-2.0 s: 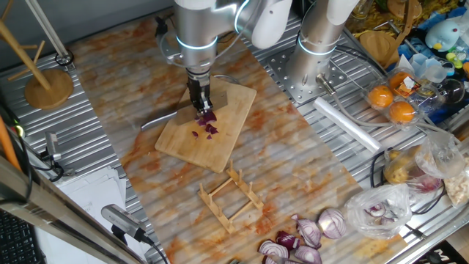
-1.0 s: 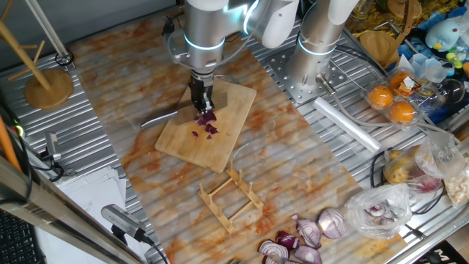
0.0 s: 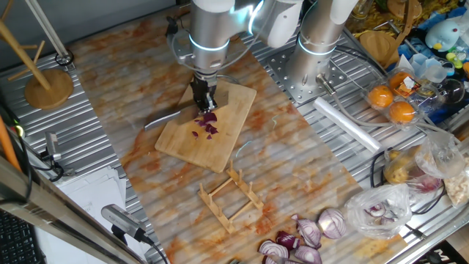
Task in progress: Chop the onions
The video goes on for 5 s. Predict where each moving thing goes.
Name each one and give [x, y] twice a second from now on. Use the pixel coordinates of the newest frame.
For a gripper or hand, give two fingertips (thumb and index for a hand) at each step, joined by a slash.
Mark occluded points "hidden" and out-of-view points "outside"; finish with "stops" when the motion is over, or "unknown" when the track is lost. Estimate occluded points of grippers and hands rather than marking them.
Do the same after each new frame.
steel kitchen knife: [191, 111] [191, 111] [187, 114] [183, 116] [184, 122] [189, 135] [195, 139] [203, 140] [204, 142] [204, 143] [204, 147]
gripper: [200, 113]/[200, 112] [200, 112]/[200, 112] [196, 114]/[196, 114] [193, 116]/[193, 115] [193, 117]/[193, 117] [201, 132]/[200, 131] [204, 132]/[203, 132] [214, 129]/[213, 129] [221, 123]/[221, 123] [219, 128]/[219, 127] [218, 146]/[218, 145]

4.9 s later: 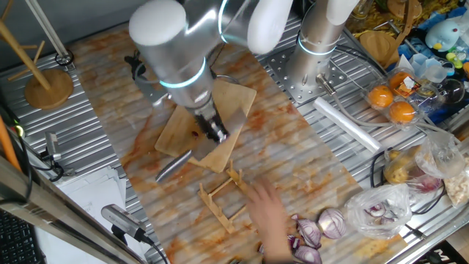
steel kitchen knife: [204, 144] [204, 157] [204, 163] [206, 152] [208, 143] [206, 146] [206, 157] [208, 166] [208, 173] [206, 179] [205, 182]
human hand: [245, 198]/[248, 183] [229, 182]/[231, 168] [220, 173]/[225, 161] [219, 163]/[223, 151] [244, 161]/[245, 149] [249, 160]/[246, 150] [248, 158]/[247, 149] [287, 171]/[290, 162] outside outside outside
gripper: [218, 143]/[218, 142] [220, 159]/[220, 158] [221, 157]/[220, 156] [220, 143]/[219, 142] [217, 131]/[216, 131] [217, 141]/[216, 141] [219, 154]/[219, 154] [222, 160]/[222, 159] [222, 165]/[222, 164] [219, 169]/[219, 169] [218, 174]/[217, 174]

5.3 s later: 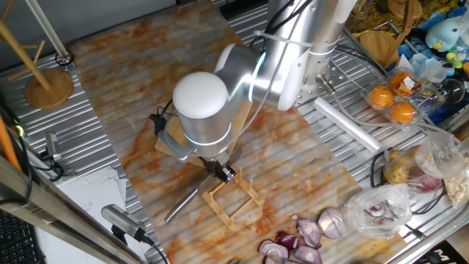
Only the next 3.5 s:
steel kitchen knife: [205, 184] [206, 186] [206, 187] [207, 189] [209, 194] stops
gripper: [219, 174]/[218, 174] [219, 177]/[219, 176] [219, 178]/[219, 178] [220, 179]/[218, 177] [226, 181]/[214, 171] [227, 172]/[213, 160] [227, 153]/[213, 141] [225, 116]/[220, 111]

